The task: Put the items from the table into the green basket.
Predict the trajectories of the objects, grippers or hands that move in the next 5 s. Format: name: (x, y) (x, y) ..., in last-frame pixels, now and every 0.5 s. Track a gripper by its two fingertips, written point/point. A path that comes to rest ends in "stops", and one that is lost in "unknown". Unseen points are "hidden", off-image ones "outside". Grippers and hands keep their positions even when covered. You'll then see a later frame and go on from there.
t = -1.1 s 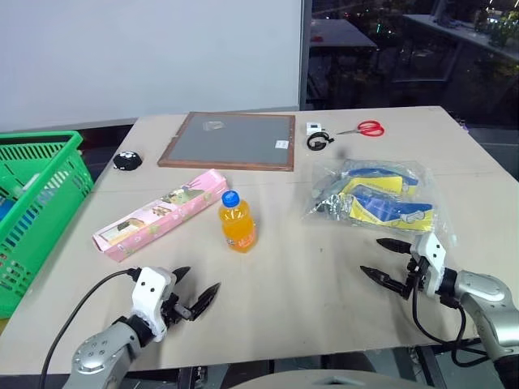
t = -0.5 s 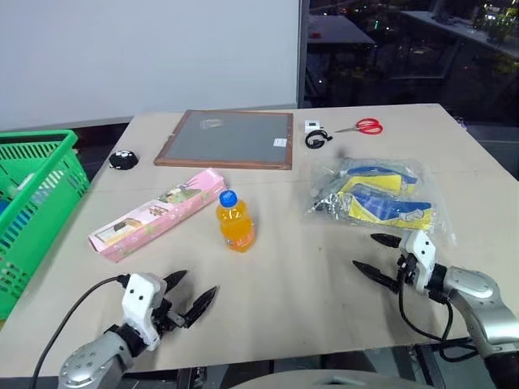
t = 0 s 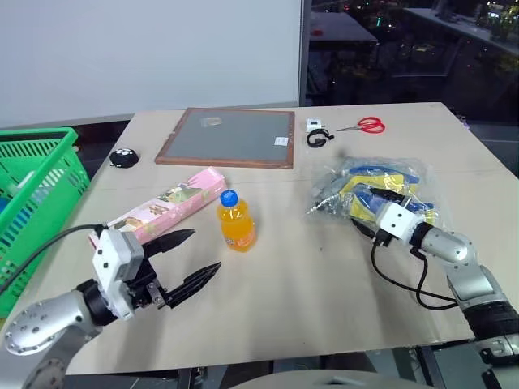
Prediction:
clear plastic bag of yellow and blue gloves: (378, 194) (378, 190) (381, 186) (409, 183) (442, 191) (467, 196) (488, 199) (481, 199) (480, 199) (486, 204) (492, 209)
orange drink bottle with blue cap: (237, 223) (236, 223) (236, 222) (234, 224) (227, 228) (228, 227) (236, 221) (234, 218) (234, 217) (152, 224) (70, 231)
long pink box: (159, 213) (159, 213) (158, 213) (156, 215) (148, 221) (149, 220) (159, 213) (157, 213) (156, 214) (162, 209) (169, 204)
left gripper: (195, 231)/(221, 263) (201, 228)/(224, 265) (205, 222)/(229, 261) (227, 205)/(251, 246) (251, 196)/(273, 239) (235, 192)/(260, 230) (194, 196)/(226, 220) (218, 198)/(247, 214) (226, 200)/(253, 208) outside outside
right gripper: (369, 189)/(350, 217) (367, 189)/(354, 208) (366, 189)/(359, 198) (398, 173)/(393, 177) (436, 169)/(429, 169) (436, 169)/(415, 174) (381, 178)/(370, 206) (377, 196)/(368, 226) (375, 199)/(366, 230) (352, 181)/(344, 215) (330, 163)/(322, 199)

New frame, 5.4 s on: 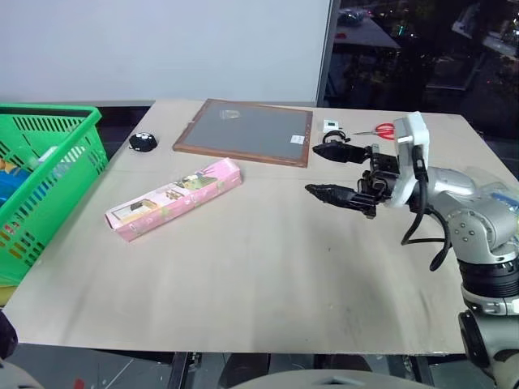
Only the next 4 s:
clear plastic bag of yellow and blue gloves: (496, 212) (492, 209) (486, 204) (482, 201) (482, 199) (482, 198) (480, 196) (483, 205) (482, 204)
orange drink bottle with blue cap: (5, 237) (12, 253) (13, 261) (13, 267) (11, 270) (8, 274) (5, 278) (14, 262) (11, 263)
long pink box: (174, 199) (171, 203) (167, 206) (164, 207) (161, 207) (158, 207) (26, 104) hidden (5, 186)
left gripper: outside outside outside (149, 196)/(177, 212) (148, 198)/(169, 211) (147, 199)/(161, 210) (26, 93)/(43, 107) outside outside
right gripper: (312, 148)/(305, 187) (318, 156)/(309, 194) (325, 166)/(316, 203) (330, 171)/(321, 207) (331, 171)/(322, 206) (332, 170)/(323, 205) (328, 165)/(319, 202) (324, 161)/(315, 199) (323, 161)/(315, 199)

